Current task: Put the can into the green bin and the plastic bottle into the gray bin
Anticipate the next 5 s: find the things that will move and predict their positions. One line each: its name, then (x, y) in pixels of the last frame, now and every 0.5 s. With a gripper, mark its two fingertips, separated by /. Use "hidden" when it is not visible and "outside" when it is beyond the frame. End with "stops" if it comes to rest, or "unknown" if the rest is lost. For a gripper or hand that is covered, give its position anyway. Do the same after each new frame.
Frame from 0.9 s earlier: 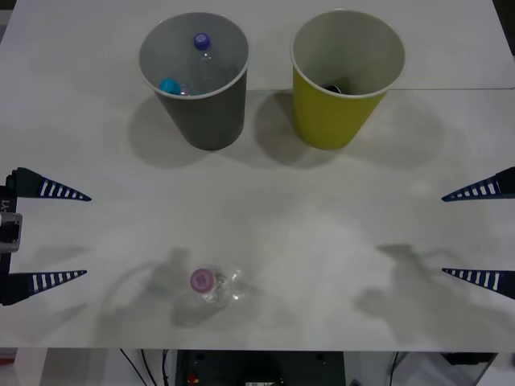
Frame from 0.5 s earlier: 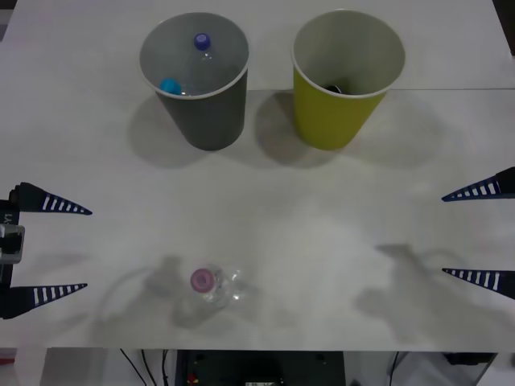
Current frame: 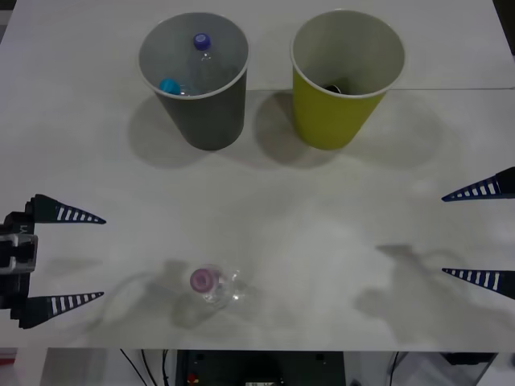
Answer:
clear bottle with pink cap: (215, 285) (215, 285) (215, 285) (215, 285) (215, 285) (215, 285) (208, 285) (193, 271) (171, 248) (150, 224) (135, 174)
robot's left gripper: (98, 292)/(100, 226) (121, 302)/(121, 239) (153, 310)/(150, 248) (184, 311)/(177, 250) (213, 310)/(203, 250) (236, 306)/(225, 247) (242, 289)/(235, 258) (233, 270)/(230, 257) (198, 249)/(195, 236) (176, 227)/(171, 215) (154, 196)/(147, 187)

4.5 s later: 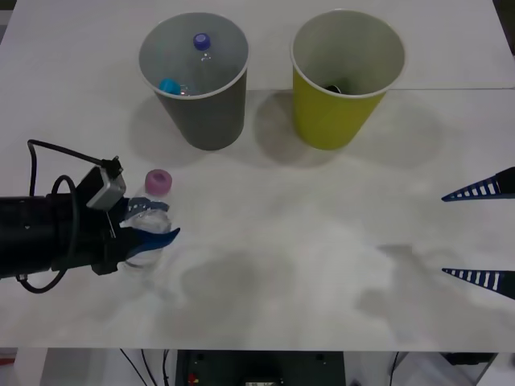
clear bottle with pink cap: (149, 223) (134, 171) (120, 119) (108, 66) (134, 21) (162, 3) (185, 16) (214, 53) (222, 83) (216, 95) (216, 95)
robot's left gripper: (175, 226)/(170, 214) (152, 193)/(146, 184) (130, 142)/(123, 133) (132, 76)/(125, 69) (155, 16)/(147, 11) outside outside (136, 3)/outside outside (12, 140)/outside (26, 212)/(23, 150)

